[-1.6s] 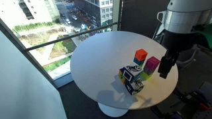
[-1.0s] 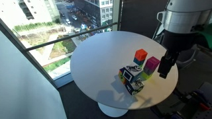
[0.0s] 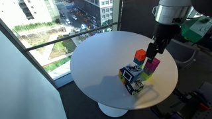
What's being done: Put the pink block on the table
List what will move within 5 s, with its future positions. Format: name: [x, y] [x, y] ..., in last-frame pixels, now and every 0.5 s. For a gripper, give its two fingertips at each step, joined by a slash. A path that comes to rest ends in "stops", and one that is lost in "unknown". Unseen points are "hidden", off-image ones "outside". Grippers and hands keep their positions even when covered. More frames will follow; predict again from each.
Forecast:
pink block: [153, 63] [153, 63] [153, 63] [153, 63] [153, 63] [153, 63] [153, 63] [153, 63] [152, 63] [154, 61] [157, 58]
gripper: [160, 53]/[150, 62] [161, 48]/[150, 55] [160, 48]/[150, 54] [162, 49]/[151, 55] [164, 51]/[154, 56] [161, 54]/[151, 60] [157, 56]/[148, 62] [156, 58]/[147, 63] [155, 61]/[148, 65] [154, 62]/[149, 65] [158, 58]/[153, 60]

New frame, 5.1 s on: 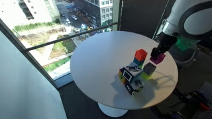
pink block: [158, 58] [160, 58] [162, 58] [161, 58] [160, 59] [159, 60] [160, 61] [160, 63] [160, 64] [159, 65] [159, 66]
gripper: [159, 57]/[154, 60] [163, 56]/[158, 58] [162, 57]/[158, 60] [162, 57]/[158, 60] [161, 57]/[157, 60] [160, 59]/[155, 61] [161, 61]/[157, 63] [162, 63]/[158, 65] [161, 63]/[157, 66] [160, 64]/[156, 67] [159, 65]/[156, 67]

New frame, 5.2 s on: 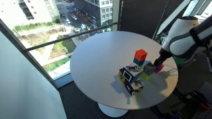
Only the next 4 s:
gripper: [160, 64]/[155, 68] [161, 61]/[154, 66] [161, 57]/[154, 62] [167, 53]/[159, 59] [174, 48]/[165, 54] [181, 42]/[172, 49] [185, 35]/[175, 41] [186, 29]/[175, 33] [186, 23]/[175, 27]

